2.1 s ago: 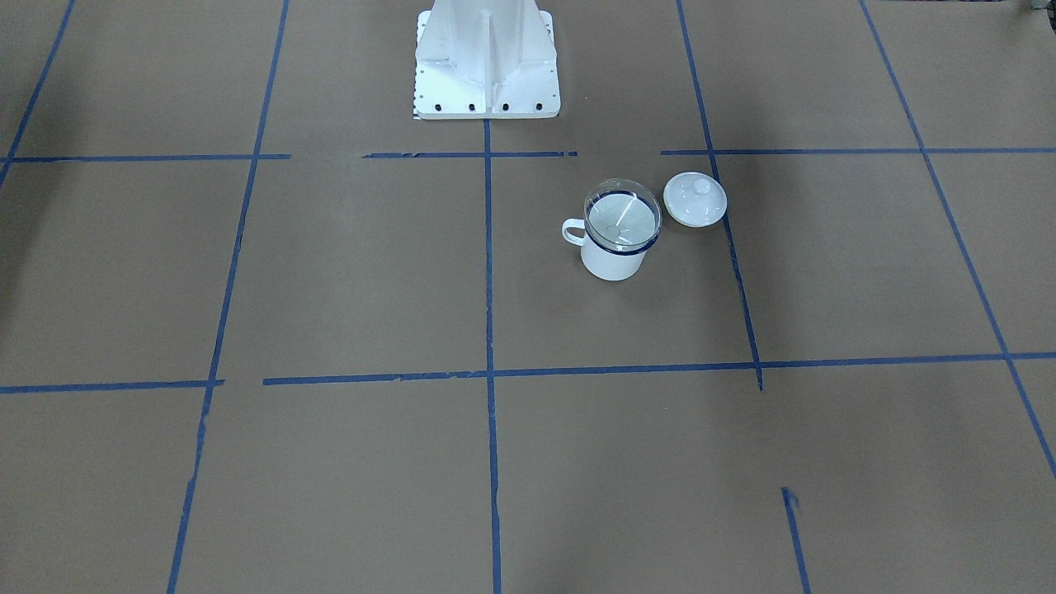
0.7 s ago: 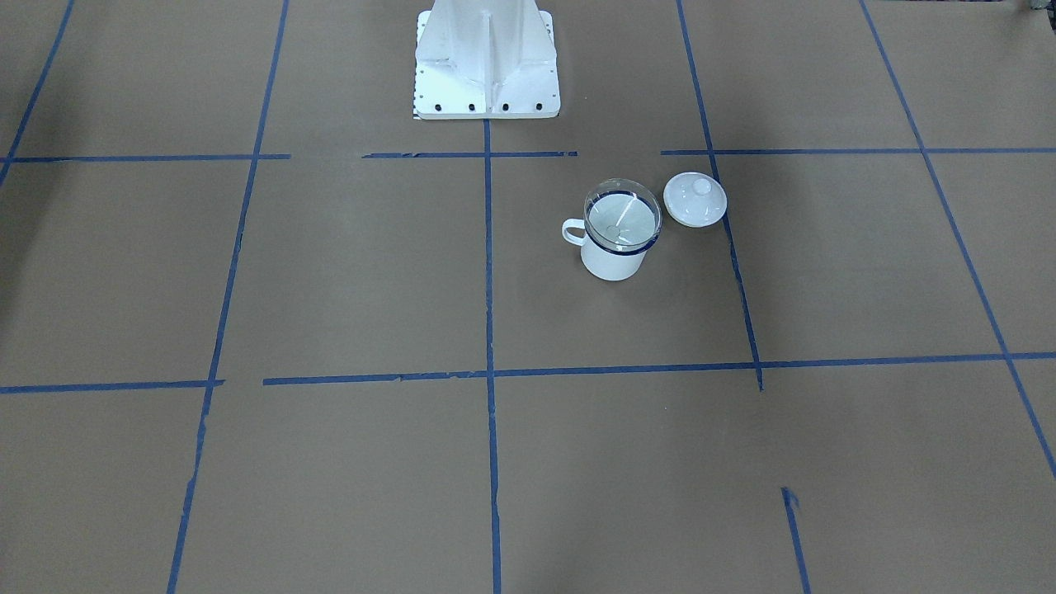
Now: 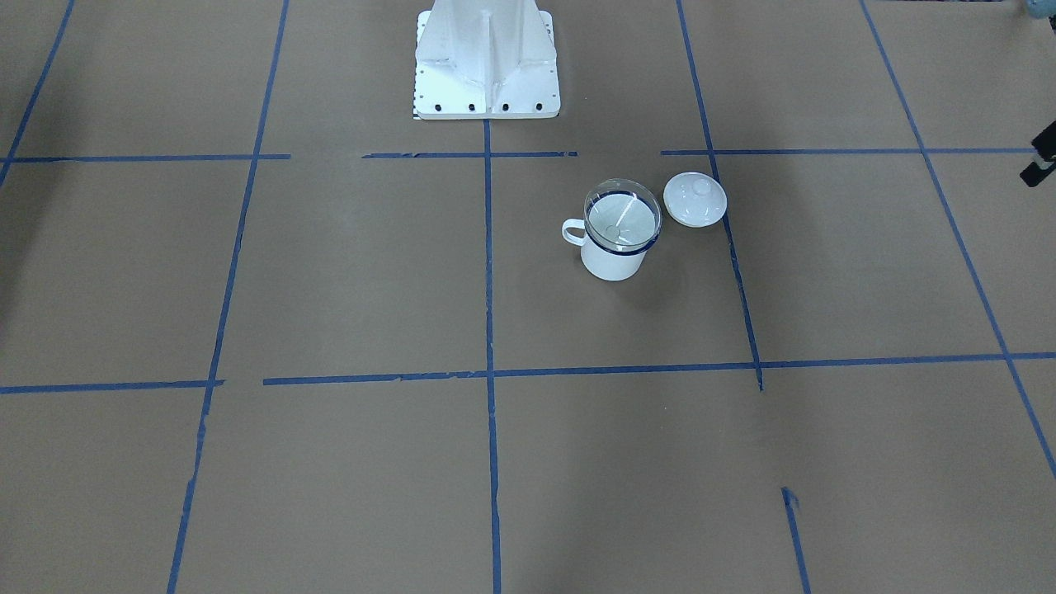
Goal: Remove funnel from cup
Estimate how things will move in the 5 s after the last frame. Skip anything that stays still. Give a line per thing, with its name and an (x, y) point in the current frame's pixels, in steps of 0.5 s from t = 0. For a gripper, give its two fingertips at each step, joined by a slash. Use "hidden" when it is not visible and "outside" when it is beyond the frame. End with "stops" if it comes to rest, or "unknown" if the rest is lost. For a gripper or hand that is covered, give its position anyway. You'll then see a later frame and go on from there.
clear plastic funnel: (620, 221) (620, 221) (620, 221) (620, 221) (620, 221) (620, 221) (622, 222) (629, 228) (636, 234) (645, 255) (665, 358)
robot's left gripper: (1039, 175)/(979, 180) (845, 182)/(790, 197) (698, 182)/(642, 201) (631, 202)/(576, 217) (615, 217)/(567, 229) (605, 217)/(567, 227) (594, 218)/(571, 224) (585, 218)/(582, 219) (601, 199)/(599, 199) (606, 253)/(603, 253) (632, 376)/(630, 376)

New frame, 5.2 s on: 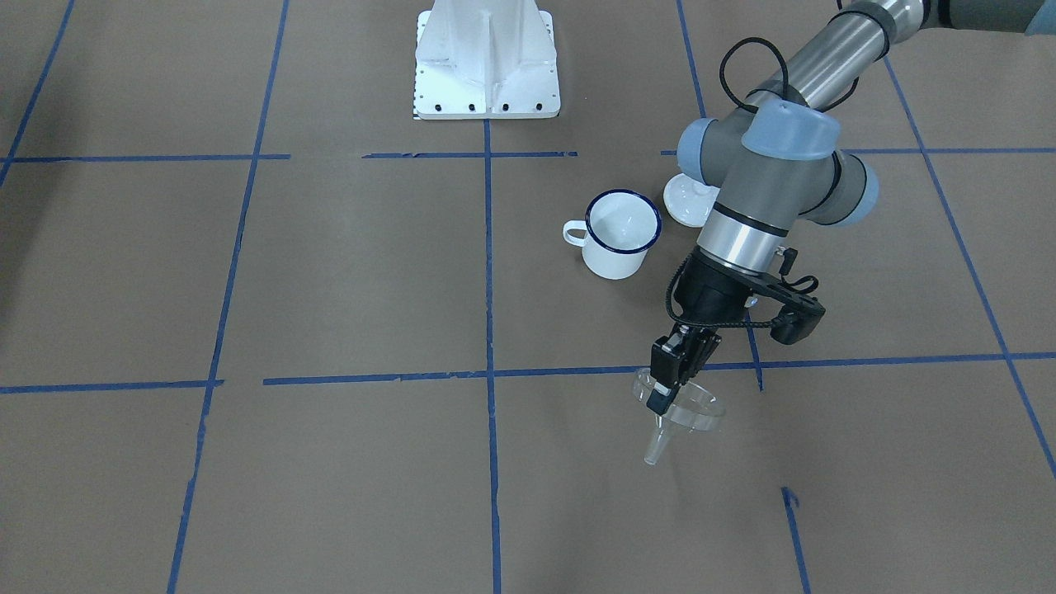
robot's left gripper: (660, 414)/(659, 415) (676, 422)/(675, 423) (673, 417)/(672, 417) (675, 420)/(674, 421) (680, 415)/(668, 423) (673, 361)/(647, 375) (721, 255)/(682, 271) (738, 194)/(699, 213) (714, 180)/(677, 199) stops

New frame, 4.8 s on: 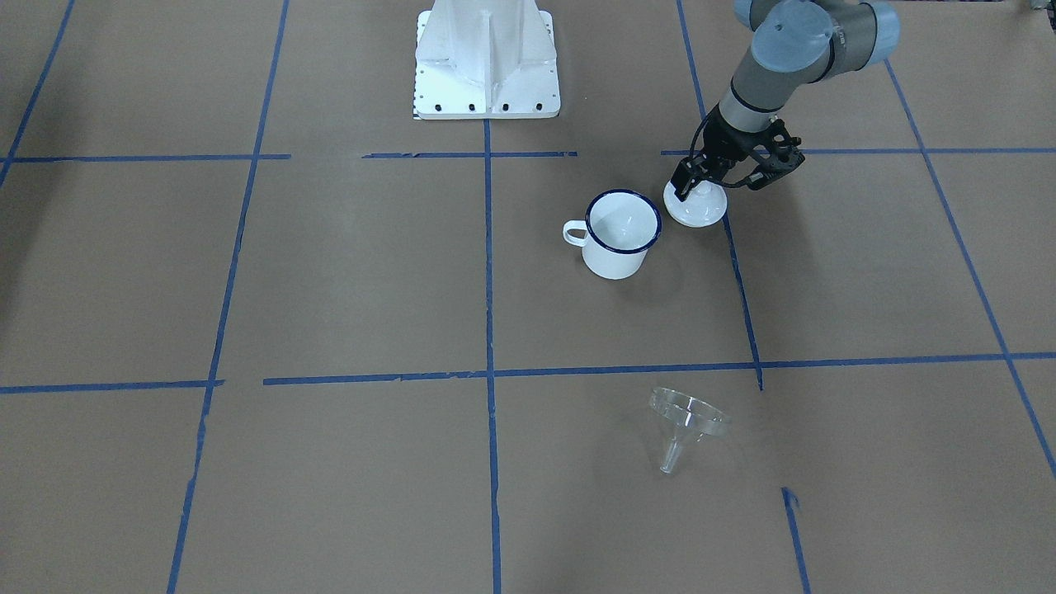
white round lid: (695, 200) (699, 192) (704, 185) (680, 194) (648, 207) (633, 214) stops
robot's left gripper: (713, 181)/(679, 198) (704, 187)/(687, 196) (711, 173)/(696, 181) (684, 167)/(668, 177) (646, 193)/(628, 204) (641, 202)/(623, 213) stops

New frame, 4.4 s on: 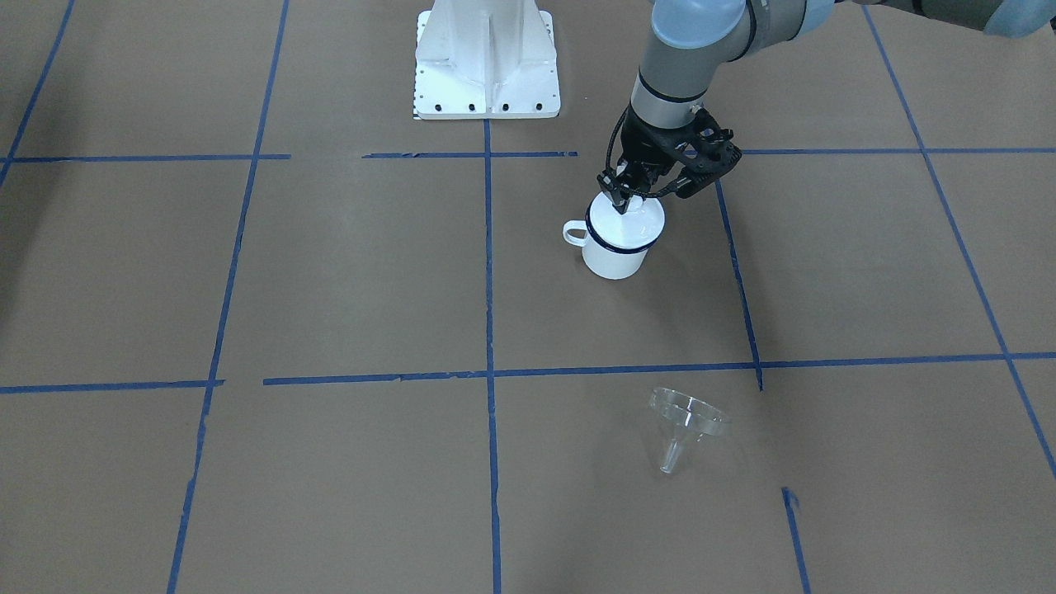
robot's left gripper: (637, 200)/(620, 211) (640, 199)/(623, 210) (637, 198)/(620, 208) (636, 198)/(619, 209) (643, 191)/(606, 213) (690, 192)/(637, 210) (870, 207)/(808, 216) outside outside outside outside

